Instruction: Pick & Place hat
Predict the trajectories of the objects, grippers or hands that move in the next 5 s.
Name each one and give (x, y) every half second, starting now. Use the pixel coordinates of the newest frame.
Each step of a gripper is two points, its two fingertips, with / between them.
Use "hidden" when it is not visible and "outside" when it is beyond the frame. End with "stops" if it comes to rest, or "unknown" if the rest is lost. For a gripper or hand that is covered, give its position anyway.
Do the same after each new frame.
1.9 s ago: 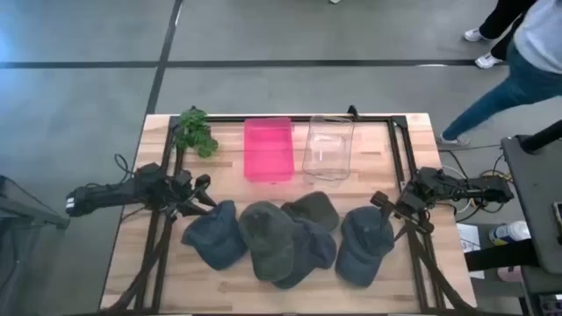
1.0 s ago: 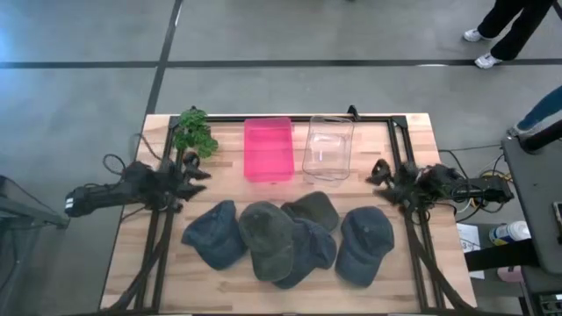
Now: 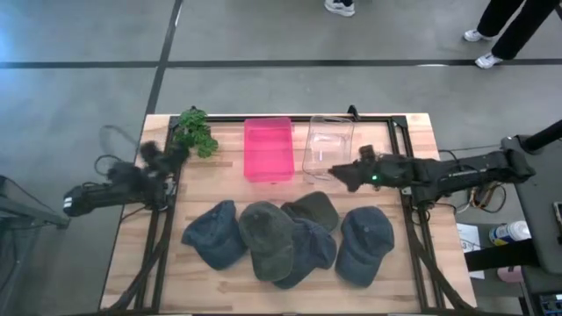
olive green cap: (268, 240) (268, 240) (268, 240) (268, 240) (268, 240) (269, 240) (270, 240) (269, 230) (275, 219) (284, 211) (279, 212)
navy blue cap: (302, 251) (302, 251) (302, 251) (302, 251) (303, 251) (304, 251) (306, 251) (306, 251) (319, 238) (339, 219) (338, 219)
dark green cap: (307, 219) (307, 219) (307, 219) (307, 219) (308, 219) (309, 218) (310, 217) (311, 217) (325, 211) (347, 203) (347, 203)
blue denim cap: (364, 245) (364, 245) (364, 245) (364, 245) (364, 245) (364, 245) (364, 245) (364, 245) (372, 245) (384, 245) (384, 245)
robot's left gripper: (205, 149)/(200, 153) (227, 203)/(227, 207) (239, 232)/(237, 241) (245, 246)/(243, 255) (254, 250)/(252, 259) (255, 249)/(254, 257) (262, 247)/(261, 256) (264, 242)/(263, 251) (240, 221)/(241, 231) (245, 210)/(246, 220) (240, 205)/(242, 215)
robot's right gripper: (326, 174)/(330, 170) (324, 215)/(331, 211) (302, 261)/(308, 259) (287, 259)/(294, 256) (285, 250)/(293, 246) (285, 263)/(288, 257) (279, 252)/(280, 251) (278, 259)/(279, 257) (296, 243)/(296, 243) (307, 220)/(307, 220) (308, 221)/(308, 221)

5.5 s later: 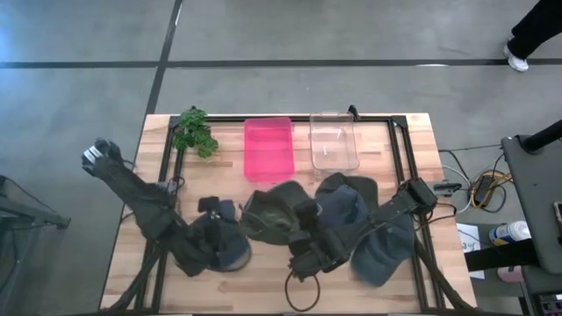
olive green cap: (275, 213) (279, 217) (292, 234) stops
robot's left gripper: (240, 222)/(241, 232) (267, 231)/(267, 240) (274, 238)/(274, 246) (271, 235)/(271, 243) (257, 230)/(259, 238) (269, 240)/(270, 249) (273, 235)/(274, 243) (275, 248)/(275, 257) (281, 254)/(281, 263) (285, 264)/(285, 273) (281, 266)/(281, 274)
robot's right gripper: (302, 219)/(302, 219) (298, 226)/(298, 226) (312, 245)/(311, 243) (327, 246)/(321, 236) (287, 275)/(285, 266) (291, 262)/(291, 261) (309, 266)/(309, 266) (295, 253)/(295, 253) (289, 240)/(289, 240) (300, 232)/(300, 232) (298, 232)/(298, 232)

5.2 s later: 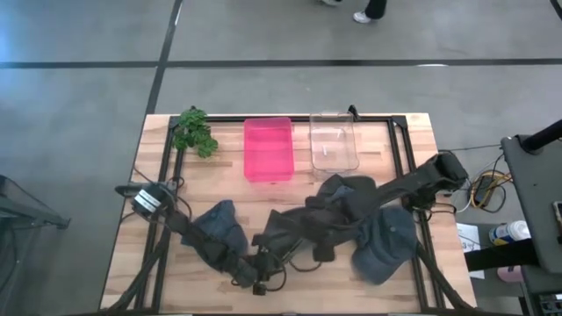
olive green cap: (293, 235) (293, 235) (292, 232) (294, 212) (317, 153) (342, 148) (348, 155) (344, 157) (342, 159) stops
robot's left gripper: (282, 262)/(282, 271) (273, 252)/(272, 261) (265, 250)/(265, 260) (262, 245)/(262, 254) (249, 220)/(252, 229) (246, 215)/(250, 223) (246, 213)/(250, 221) (245, 214)/(249, 222) (238, 214)/(242, 222) (236, 207)/(240, 215) (234, 202)/(238, 210)
robot's right gripper: (308, 239)/(308, 239) (323, 248)/(320, 237) (321, 246)/(318, 236) (314, 230)/(314, 230) (331, 167)/(331, 167) (347, 162)/(347, 162) (342, 169)/(343, 169) (327, 175)/(334, 169) (339, 183)/(340, 170) (350, 185)/(350, 172) (350, 182)/(351, 171)

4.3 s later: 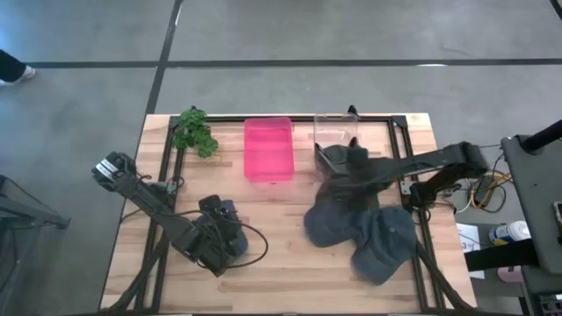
blue denim cap: (216, 235) (216, 235) (216, 235) (216, 235) (216, 235) (216, 235) (223, 239) (235, 247) (247, 254) stops
robot's left gripper: (237, 211)/(240, 219) (234, 205)/(238, 212) (235, 201)/(239, 208) (235, 200)/(239, 207) (234, 202)/(238, 209) (242, 219)/(242, 227) (200, 226)/(200, 234) (192, 237)/(194, 245) (224, 258)/(225, 265) (224, 254)/(224, 262) (223, 238)/(222, 246)
robot's right gripper: (350, 184)/(350, 171) (355, 186)/(355, 173) (350, 174)/(351, 171) (351, 178)/(351, 177) (346, 182)/(347, 175) (350, 215)/(350, 204) (304, 260)/(308, 250) (272, 280)/(276, 274) (267, 272)/(273, 269) (276, 288)/(283, 287) (268, 287)/(275, 286)

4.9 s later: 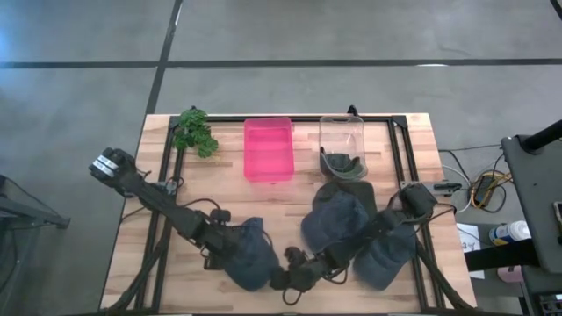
blue denim cap: (249, 255) (244, 254) (247, 252) (249, 241) (264, 222) (273, 219) (273, 234) (272, 236) (269, 249) (263, 249) (258, 246)
robot's left gripper: (227, 240)/(225, 248) (228, 251)/(227, 259) (234, 255)/(233, 263) (222, 245)/(221, 254) (215, 200)/(217, 209) (208, 187)/(211, 196) (229, 198)/(231, 206) (267, 228)/(266, 238) (273, 252)/(270, 261) (251, 247)/(249, 257) (239, 219)/(238, 229)
robot's right gripper: (270, 287)/(277, 287) (257, 272)/(264, 272) (252, 259)/(257, 258) (261, 248)/(261, 248) (277, 208)/(276, 208) (294, 237)/(294, 237) (291, 243)/(291, 243) (285, 241)/(285, 241) (275, 251)/(275, 251) (270, 248)/(270, 248) (269, 248)/(269, 248)

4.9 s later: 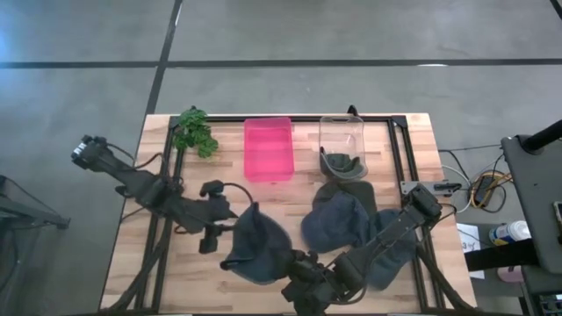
blue denim cap: (258, 247) (256, 243) (255, 239) (258, 200) (268, 157) (276, 154) (274, 159) (271, 165) stops
robot's left gripper: (237, 219)/(236, 228) (260, 227)/(259, 237) (251, 224)/(250, 234) (222, 186)/(223, 197) (206, 186)/(208, 195) (199, 174)/(203, 183) (204, 172)/(208, 181) (204, 171)/(209, 179) (208, 179)/(212, 187) (231, 210)/(232, 219) (259, 235)/(260, 240)
robot's right gripper: (270, 248)/(270, 248) (266, 249)/(266, 249) (265, 244)/(265, 244) (269, 200)/(269, 200) (275, 156)/(275, 155) (283, 159)/(283, 159) (278, 163)/(277, 162) (272, 185)/(269, 176) (290, 199)/(290, 187) (320, 249)/(324, 237) (347, 244)/(356, 238)

